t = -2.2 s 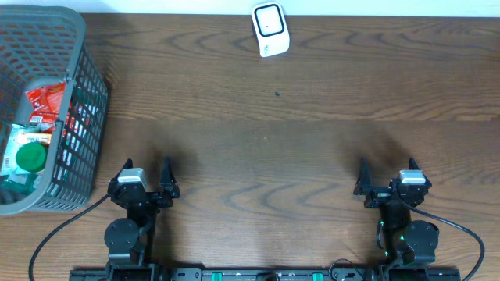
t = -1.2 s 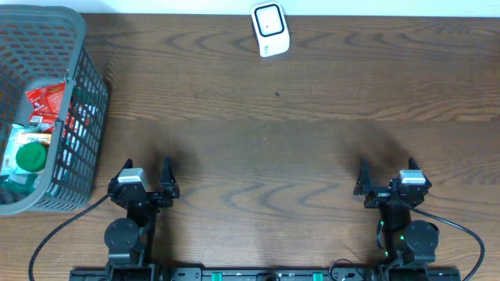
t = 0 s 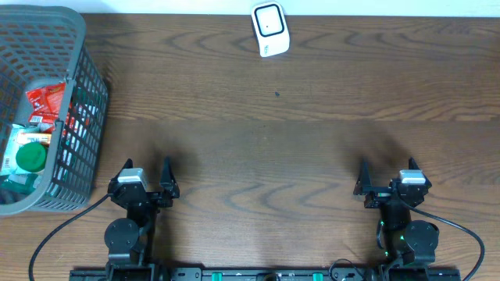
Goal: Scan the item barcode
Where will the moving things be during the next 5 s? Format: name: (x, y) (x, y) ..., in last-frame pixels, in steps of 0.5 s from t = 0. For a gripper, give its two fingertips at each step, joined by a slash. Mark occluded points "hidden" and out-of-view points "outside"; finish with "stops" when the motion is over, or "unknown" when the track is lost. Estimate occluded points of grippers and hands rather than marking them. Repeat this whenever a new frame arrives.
robot's left gripper: (133, 160)/(167, 159) (133, 160)/(167, 159) (133, 160)/(167, 159) (132, 160)/(167, 159) (132, 161)/(167, 159) (132, 161)/(167, 159) (133, 163)/(167, 161) (133, 163)/(167, 162) (128, 161)/(169, 159) (97, 154)/(148, 150) (57, 96)/(117, 88)

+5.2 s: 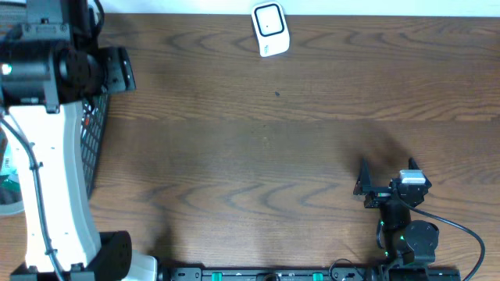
robot's left gripper: (75, 78)/(120, 73) outside/(14, 87) outside/(2, 114) outside/(26, 126) (2, 161)/(35, 130) (13, 166)/(44, 136) (23, 171)/(53, 143) (24, 172)/(54, 143) (25, 174)/(52, 143) (25, 177)/(47, 146) (28, 172)/(45, 148)

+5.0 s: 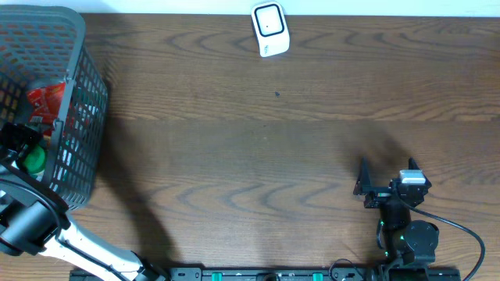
white jar with green lid: (33, 160) (33, 160) (34, 158) (8, 138) hidden (225, 110) (252, 122) (267, 128) stops
robot's left gripper: (28, 172)/(45, 148) (27, 172)/(46, 145) (31, 166)/(48, 146) outside/(13, 124) outside/(22, 79) (177, 100)/(208, 100) (244, 124)/(269, 129) (256, 122)/(280, 122) (264, 124)/(288, 125) (260, 128)/(284, 129) (259, 128)/(284, 129)

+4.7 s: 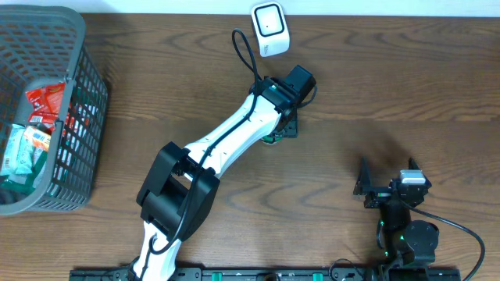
robot's left gripper: (259, 128)/(284, 129) (259, 129)/(284, 130) (254, 134)/(286, 136) (256, 138)/(285, 140) (262, 140)/(285, 142) (260, 140)/(292, 142) (164, 62)/(206, 52) outside/(15, 73) (3, 135)/(30, 102) (23, 142)/(46, 116) (26, 144)/(47, 120)

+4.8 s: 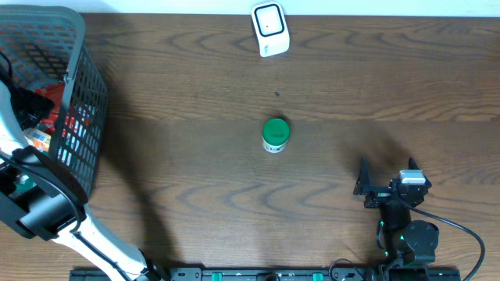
small orange and white pack: (37, 138) (39, 140) (40, 140) (41, 142) (40, 133) (37, 123) hidden (72, 152) stops
robot's left gripper: (24, 142)/(45, 118) (31, 147)/(50, 126) (34, 146)/(50, 128) (39, 148)/(52, 134) (14, 128)/(22, 118) (33, 88)/(44, 77) (82, 91)/(114, 75) outside/(15, 86) (28, 143)/(46, 113) (45, 153)/(63, 126) (53, 159)/(73, 134)

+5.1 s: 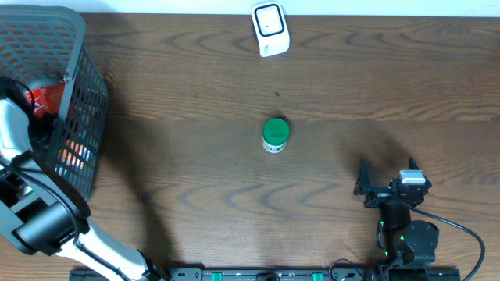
small orange and white pack: (72, 152) (73, 156) (41, 145) (41, 140) (42, 143) (43, 145) hidden hidden (38, 151) hidden (98, 75)
robot's left gripper: (55, 162)/(75, 137) (63, 160)/(73, 146) (19, 146)/(30, 131) (19, 142)/(39, 120) (32, 137)/(47, 120) (37, 142)/(53, 128) (40, 152)/(58, 138) (42, 148)/(52, 140) (36, 149)/(38, 147) (15, 123)/(16, 120) (68, 79)/(70, 77)

